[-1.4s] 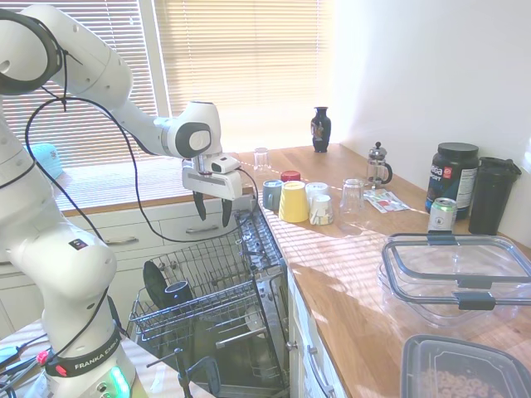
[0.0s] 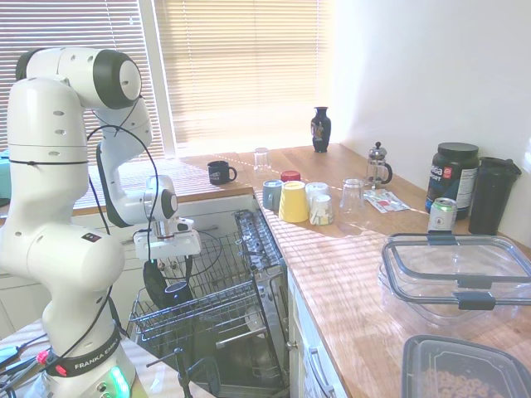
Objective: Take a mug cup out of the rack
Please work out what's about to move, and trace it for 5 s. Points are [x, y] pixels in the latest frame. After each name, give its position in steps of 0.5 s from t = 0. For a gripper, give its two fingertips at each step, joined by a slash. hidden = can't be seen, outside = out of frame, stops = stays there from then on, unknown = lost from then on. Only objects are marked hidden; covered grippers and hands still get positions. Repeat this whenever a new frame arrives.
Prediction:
dark blue mug: [179, 296] [179, 296] [179, 296] [179, 296] [179, 296] [179, 296] [180, 294] [180, 289] [182, 265] [197, 224] [228, 201]
gripper: [188, 280]/[163, 282] [182, 292]/[157, 295] [182, 299]/[158, 303] [186, 306]/[162, 312] [190, 301]/[167, 306] [187, 302]/[174, 305] [182, 306]/[177, 307] [181, 304]/[180, 304] [180, 272]/[179, 272] [193, 230]/[192, 230] [226, 211]/[225, 211]

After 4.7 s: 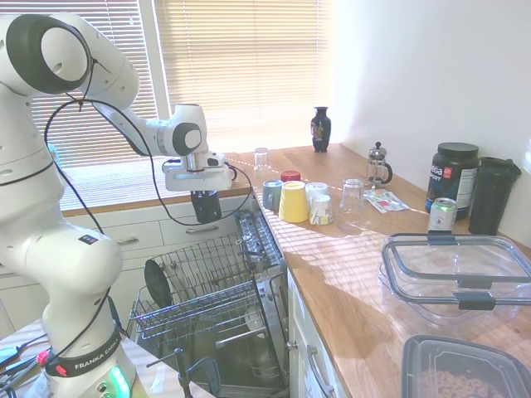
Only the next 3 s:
dark blue mug: [207, 206] [243, 197] [274, 203] [289, 213] [295, 215] stops
gripper: [205, 216]/[205, 216] [242, 208]/[242, 208] [268, 215]/[267, 214] [284, 225]/[283, 225] [291, 226]/[290, 226] [292, 226]/[291, 226] [297, 216]/[288, 215]

